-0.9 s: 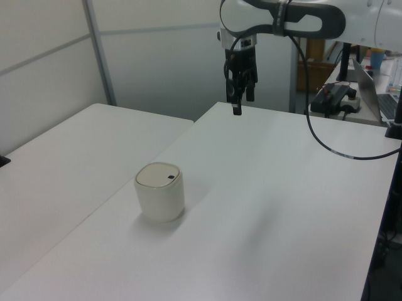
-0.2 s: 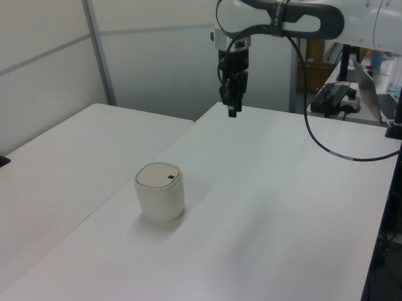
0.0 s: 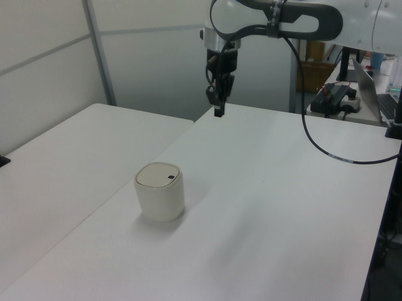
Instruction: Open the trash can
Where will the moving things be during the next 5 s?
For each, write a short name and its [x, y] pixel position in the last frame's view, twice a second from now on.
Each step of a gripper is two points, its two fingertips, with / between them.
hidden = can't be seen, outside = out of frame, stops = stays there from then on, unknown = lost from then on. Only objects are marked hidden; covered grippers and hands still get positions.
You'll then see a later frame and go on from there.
cream trash can lid: [158, 175] [158, 175] [158, 175] [158, 175] [158, 175] [158, 174] [144, 159] stops
gripper: [222, 114]/[220, 117] [186, 130]/[186, 130] [171, 158]/[171, 158] [172, 173]/[172, 173] [173, 177]/[173, 177] [173, 176]/[173, 176] [180, 150]/[180, 150] [208, 118]/[205, 121] [234, 97]/[224, 106] [238, 101]/[226, 112] [239, 103]/[227, 115]

